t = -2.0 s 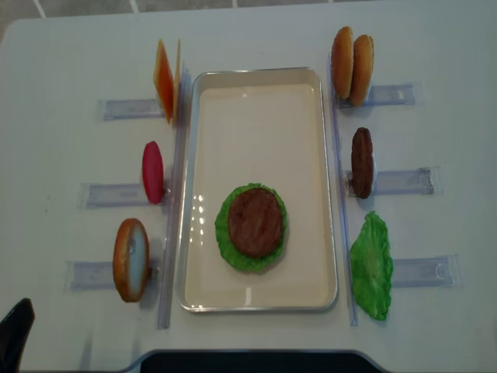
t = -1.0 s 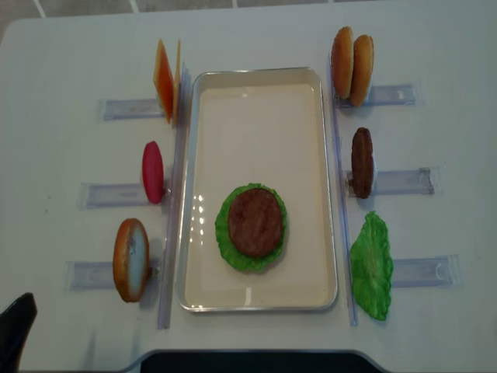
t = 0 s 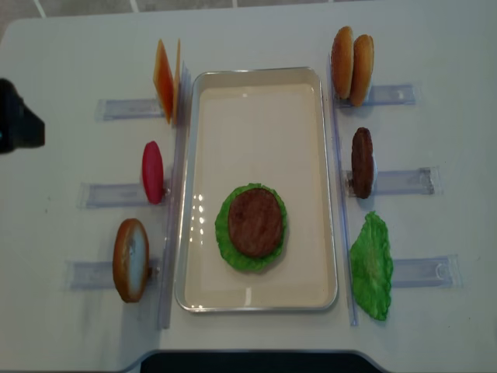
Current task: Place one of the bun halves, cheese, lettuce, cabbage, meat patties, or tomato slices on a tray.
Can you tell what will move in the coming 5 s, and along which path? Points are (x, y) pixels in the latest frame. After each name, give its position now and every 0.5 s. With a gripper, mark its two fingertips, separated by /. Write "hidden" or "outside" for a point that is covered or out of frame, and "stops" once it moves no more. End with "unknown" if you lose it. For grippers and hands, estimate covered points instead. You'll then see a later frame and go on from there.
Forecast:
black robot gripper: (9, 150)/(43, 138) (32, 68)/(76, 61) (64, 26)/(102, 20) (90, 29)/(127, 26) (121, 41)/(158, 39) (147, 58)/(183, 56) (155, 60)/(191, 59) (160, 72)/(196, 71) (164, 86)/(198, 86) (171, 90)/(193, 92) (174, 85)/(182, 89)

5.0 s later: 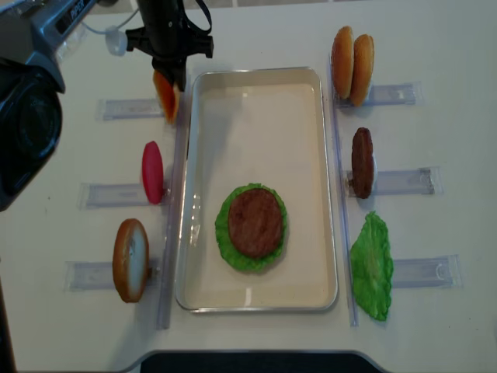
orange cheese slice: (175, 82) (175, 73) (169, 37) (158, 43) (168, 87) (191, 132) (221, 159) (249, 175) (257, 193) (256, 201) (254, 206)
black robot gripper: (174, 86)/(182, 90) (171, 72)/(179, 75) (163, 36)/(170, 38) (149, 42)/(156, 44) (158, 87)/(165, 88) (182, 135)/(189, 134) (211, 166)/(217, 163) (239, 183)/(245, 180) (248, 199)/(255, 197) (246, 206)/(253, 204) (244, 211)/(251, 210)

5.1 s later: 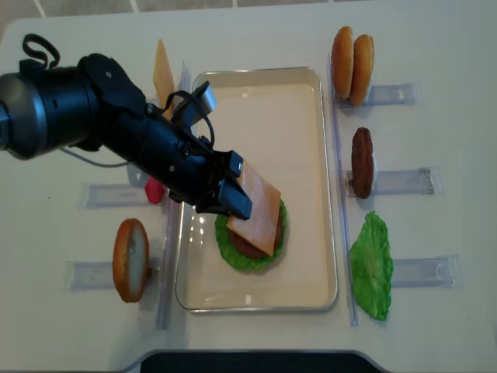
orange cheese slice: (254, 207) (252, 211) (250, 216) stops
black robot gripper: (243, 212)/(250, 211) (237, 215)/(251, 211) (220, 220)/(250, 212) (210, 222)/(239, 213) (170, 209)/(203, 208) (137, 198)/(174, 203) (94, 178)/(132, 180) (44, 172)/(81, 167) (10, 182)/(46, 171) (12, 294)/(33, 251) (18, 341)/(29, 295)

